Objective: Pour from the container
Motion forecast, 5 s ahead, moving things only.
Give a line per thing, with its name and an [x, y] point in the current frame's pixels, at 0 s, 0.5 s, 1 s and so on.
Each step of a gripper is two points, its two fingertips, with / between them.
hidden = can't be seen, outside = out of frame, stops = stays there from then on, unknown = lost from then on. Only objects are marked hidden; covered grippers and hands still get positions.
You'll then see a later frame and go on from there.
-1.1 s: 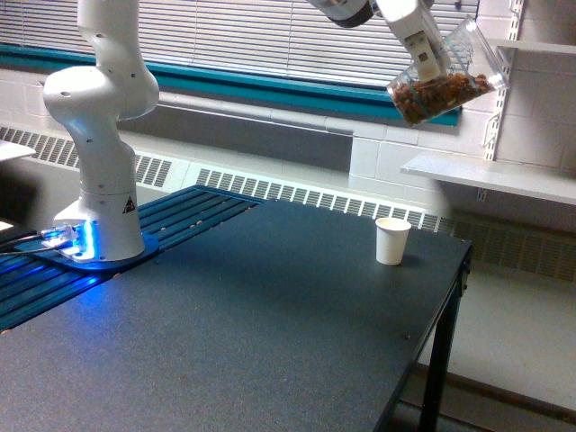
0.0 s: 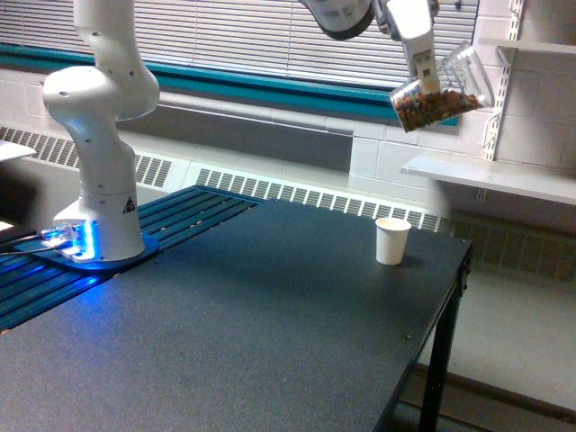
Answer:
clear plastic container: [443, 89] [441, 112] [428, 131] [411, 159] [394, 176] [381, 187] [373, 196] [370, 200] [374, 199] [379, 199] [382, 199]
brown almonds: [432, 108] [434, 127] [418, 148] [400, 175] [383, 190] [370, 199] [363, 207] [360, 211] [365, 210] [372, 210] [379, 213]
gripper: [431, 97]/[432, 98] [435, 115]/[434, 116] [422, 136]/[421, 137] [407, 164]/[405, 165] [390, 180]/[389, 181] [378, 190]/[376, 190] [371, 198]/[369, 199] [367, 203]/[366, 203] [373, 202]/[371, 202] [374, 200]/[372, 201] [381, 201]/[379, 202]

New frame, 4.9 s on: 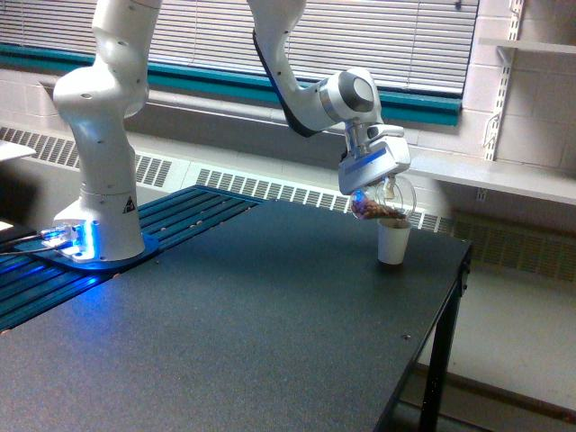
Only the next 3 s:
clear plastic container: [383, 198] [379, 201] [377, 190] stops
brown almonds: [378, 212] [382, 218] [386, 226] [389, 231] [390, 235] [393, 239] [393, 240]
gripper: [381, 200]/[378, 201] [377, 203]/[374, 204] [375, 191]/[373, 193] [374, 191]/[372, 192] stops

